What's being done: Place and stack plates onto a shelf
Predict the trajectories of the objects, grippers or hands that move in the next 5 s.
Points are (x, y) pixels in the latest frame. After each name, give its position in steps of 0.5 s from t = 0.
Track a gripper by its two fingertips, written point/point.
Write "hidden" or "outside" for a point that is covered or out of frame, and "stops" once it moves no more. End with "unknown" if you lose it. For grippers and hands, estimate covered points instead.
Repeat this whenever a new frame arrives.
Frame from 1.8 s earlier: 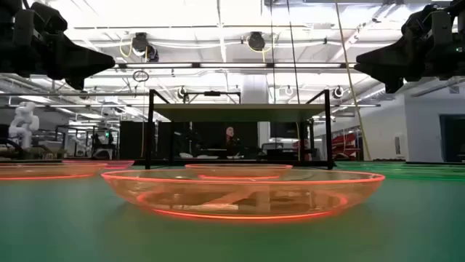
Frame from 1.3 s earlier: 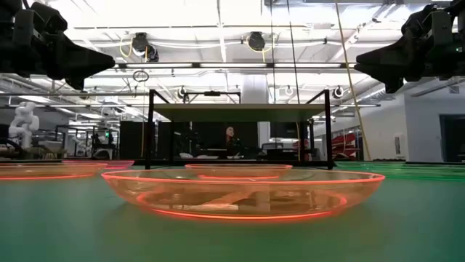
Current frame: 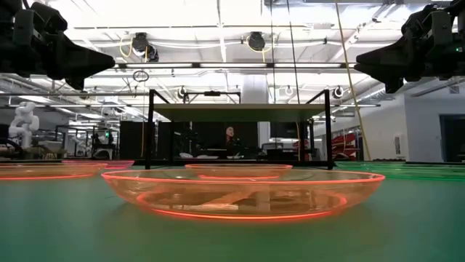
robot's right gripper: (359, 68)/(356, 74) (360, 68)/(356, 74) (359, 68)/(356, 74) (359, 68)/(356, 74) (360, 68)/(356, 74) (359, 68)/(356, 74) (372, 3)/(366, 15) (358, 29)/(356, 38) (350, 49)/(352, 57) (336, 52)/(337, 59) (330, 90)/(333, 92)

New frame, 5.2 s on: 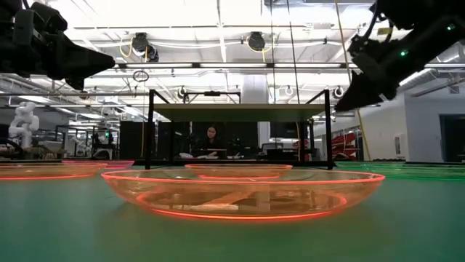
translucent green plate: (432, 171) (432, 171) (432, 171) (432, 171) (405, 152) (371, 129) (337, 106) (300, 56) (282, 81) (281, 102) (287, 102)
robot's right gripper: (338, 108)/(342, 109) (352, 134)/(353, 137) (403, 145)/(399, 145) (421, 167)/(414, 164) (423, 177)/(417, 173) (418, 174)/(418, 173) (352, 90)/(352, 90) (286, 28)/(286, 28) (270, 71)/(270, 71) (266, 93)/(266, 93) (264, 91)/(266, 90)

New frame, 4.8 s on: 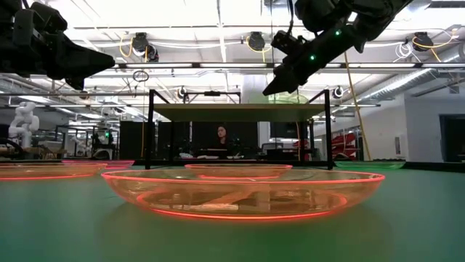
robot's left gripper: (114, 63)/(112, 60) (114, 63)/(112, 60) (114, 63)/(112, 60) (114, 63)/(112, 60) (112, 30)/(109, 26) (108, 18)/(106, 13) (119, 54)/(117, 51) (147, 84)/(145, 85) (187, 116)/(182, 120) (201, 145)/(196, 150) (202, 148)/(196, 153)
robot's right gripper: (264, 91)/(265, 90) (257, 75)/(260, 74) (255, 56)/(255, 59) (256, 34)/(256, 38) (256, 31)/(256, 36) (256, 31)/(256, 36) (256, 32)/(256, 37) (256, 35)/(256, 39) (273, 21)/(273, 26) outside/(303, 5) outside/(310, 1)

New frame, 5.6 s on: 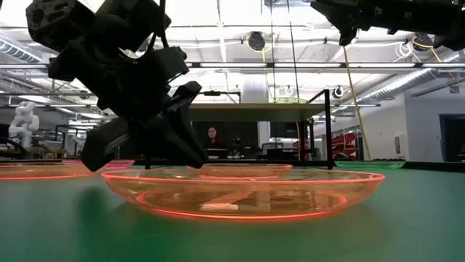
translucent orange plate: (238, 171) (238, 171) (241, 171) (232, 169) (241, 96) (257, 65) (272, 60) (273, 87) (275, 92) (278, 98) (279, 103)
robot's left gripper: (204, 159)/(199, 164) (203, 160)/(198, 165) (203, 171)/(198, 177) (205, 173)/(204, 173) (222, 96)/(222, 97) (241, 55)/(241, 56) (263, 62)/(263, 62) (263, 89)/(263, 89) (265, 82)/(264, 86) (266, 70)/(266, 74) (253, 53)/(253, 57)

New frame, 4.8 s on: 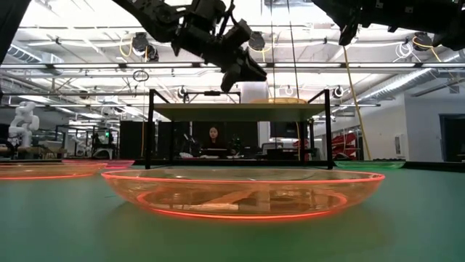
translucent green plate: (370, 165) (370, 165) (370, 165) (370, 165) (370, 165) (370, 165) (370, 165) (370, 165) (372, 165) (377, 162) (371, 150)
robot's left gripper: (264, 72)/(264, 76) (228, 35)/(228, 37) (189, 32)/(188, 30) (169, 49)/(168, 44) (166, 60)/(165, 56) stops
robot's right gripper: outside outside outside/(310, 3) (309, 10)/(308, 17) (310, 62)/(312, 64) (347, 109)/(351, 109) (364, 143)/(368, 140) (367, 155)/(370, 151) (372, 163)/(375, 159) (369, 162)/(369, 162) (354, 137)/(354, 137)

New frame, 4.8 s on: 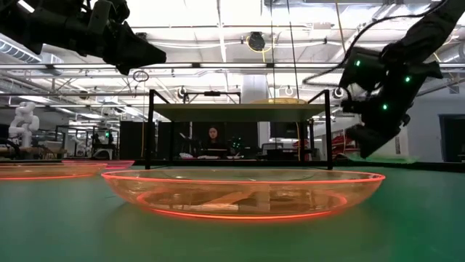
translucent green plate: (381, 159) (350, 133) (320, 107) (289, 82) (281, 88) (273, 95) (276, 98) (279, 101) stops
robot's left gripper: (166, 58)/(165, 55) (166, 58)/(165, 55) (166, 58)/(165, 55) (166, 58)/(166, 54) (166, 58)/(166, 54) (166, 58)/(166, 54) (166, 58)/(166, 54) (166, 58)/(165, 54) (155, 91)/(155, 88) (149, 77)/(148, 75) (119, 66)/(112, 61)
robot's right gripper: (360, 150)/(360, 150) (348, 115)/(348, 115) (314, 63)/(314, 63) (271, 71)/(271, 71) (265, 80)/(265, 80) (259, 81)/(261, 80) (266, 82)/(269, 80) (266, 73)/(269, 70) (286, 58)/(289, 57) (299, 46)/(302, 46) (299, 37)/(302, 38)

